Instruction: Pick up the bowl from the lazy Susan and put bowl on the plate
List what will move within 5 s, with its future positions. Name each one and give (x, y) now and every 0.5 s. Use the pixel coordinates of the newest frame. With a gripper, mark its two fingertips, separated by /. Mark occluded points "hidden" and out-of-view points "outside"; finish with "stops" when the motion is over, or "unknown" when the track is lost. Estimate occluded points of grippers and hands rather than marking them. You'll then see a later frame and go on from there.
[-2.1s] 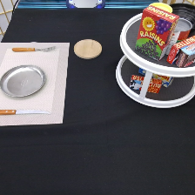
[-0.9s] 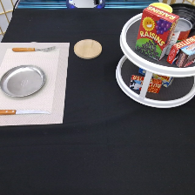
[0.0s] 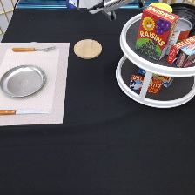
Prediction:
black bowl: (183, 18) (183, 18) (183, 18) (183, 18) (180, 17) (168, 16) (160, 17) stops
red raisins box: (156, 33) (156, 33) (156, 33) (156, 33) (161, 35) (176, 39) (188, 41) stops
green canister with yellow lid: (157, 23) (157, 23) (157, 23) (157, 23) (158, 25) (163, 30) (168, 33) stops
gripper: (116, 18)/(139, 8) (117, 29)/(138, 16) (116, 38)/(136, 25) (116, 43)/(134, 31) (117, 47)/(136, 35) (118, 58)/(138, 45) (122, 65)/(143, 52) (115, 53)/(135, 37) (110, 38)/(128, 22) (112, 37)/(130, 22) (115, 42)/(132, 29)

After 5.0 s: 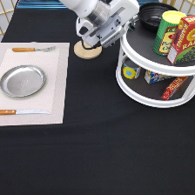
black bowl: (158, 17) (157, 19) (155, 21) (155, 23) (155, 25) stops
white two-tier lazy Susan: (165, 58) (166, 58) (167, 58) stops
red raisins box: (189, 40) (191, 44) (193, 48) hidden hidden hidden hidden hidden hidden hidden hidden
green canister with yellow lid: (169, 33) (175, 34) (180, 35) (185, 34) (190, 34) stops
gripper: (115, 42)/(132, 29) (114, 45)/(132, 32) (115, 52)/(134, 39) (125, 59)/(144, 46) (127, 58)/(148, 45) (125, 43)/(146, 26) (126, 21)/outside (123, 14)/outside (126, 17)/outside (127, 20)/(150, 8) (126, 23)/(149, 15)

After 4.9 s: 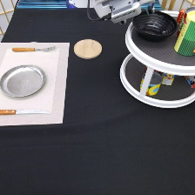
black bowl: (155, 25) (155, 25) (156, 26) (150, 17) (144, 8) (116, 7) (89, 10) (61, 12) (44, 24) (29, 35) (21, 49)
gripper: (126, 22)/(149, 14) (127, 24)/(144, 18) (133, 22)/(138, 20) (135, 19)/(135, 19) (118, 7)/(118, 7) (94, 5)/(94, 5) (68, 6)/(68, 6) (47, 6)/(48, 6) (40, 16)/(40, 16) (35, 24)/(35, 24) (31, 40)/(31, 40)

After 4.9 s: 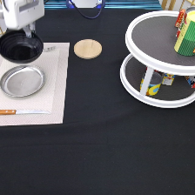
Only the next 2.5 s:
black bowl: (21, 46) (25, 61) (25, 70) (20, 74) stops
gripper: (32, 36)/(32, 36) (34, 52)/(34, 52) (37, 57)/(37, 57) (30, 63)/(30, 63) (30, 63)/(29, 63) (31, 51)/(26, 61)

